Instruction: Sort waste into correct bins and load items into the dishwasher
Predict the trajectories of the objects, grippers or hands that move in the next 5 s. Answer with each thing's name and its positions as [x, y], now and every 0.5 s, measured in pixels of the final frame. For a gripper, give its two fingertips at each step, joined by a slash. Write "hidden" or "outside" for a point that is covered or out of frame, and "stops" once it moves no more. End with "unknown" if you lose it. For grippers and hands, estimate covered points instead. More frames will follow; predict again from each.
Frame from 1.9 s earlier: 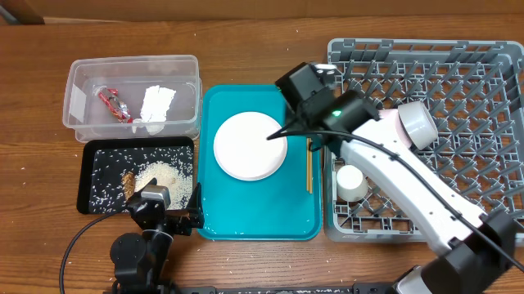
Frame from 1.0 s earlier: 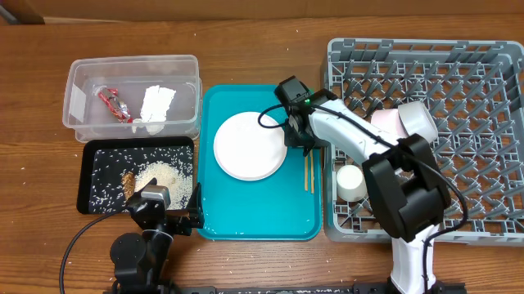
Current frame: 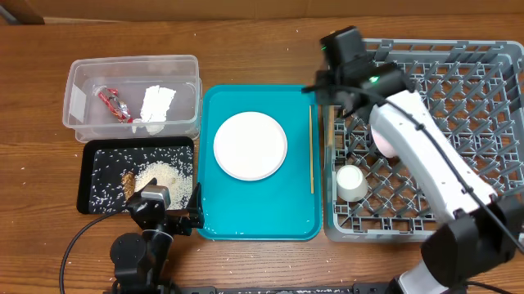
wooden chopstick: [332, 100] [343, 103] stops
wooden chopstick: [311, 149] [311, 149] [311, 149] [308, 150] [315, 140] [328, 123] [341, 109] [345, 105] stops
pale pink plate: [250, 145] [250, 145] [250, 145] [250, 145] [250, 145] [250, 145] [250, 145] [250, 145] [252, 140] [300, 77] [411, 85]
robot's right gripper: [335, 85]/[336, 85] [318, 101]/[339, 99] [294, 120]/[311, 118] [304, 136]/[311, 135] [302, 133]/[302, 133] [341, 80]/[341, 80] [298, 107]/[317, 104] [273, 130]/[290, 128] [284, 140]/[284, 140] [357, 81]/[357, 81] [514, 102]/[514, 102]

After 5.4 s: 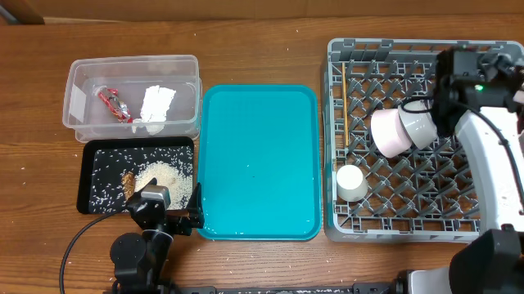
pale pink plate: [499, 91] [484, 93] [469, 95] stops
robot's right gripper: outside [482, 118]/[495, 120] [432, 92]/[465, 98] [279, 127]/[329, 112] [323, 122]/[379, 104] [387, 132]/[442, 125] [382, 164]/[430, 159] [363, 167]/[406, 160] [360, 170]/[402, 163] stops

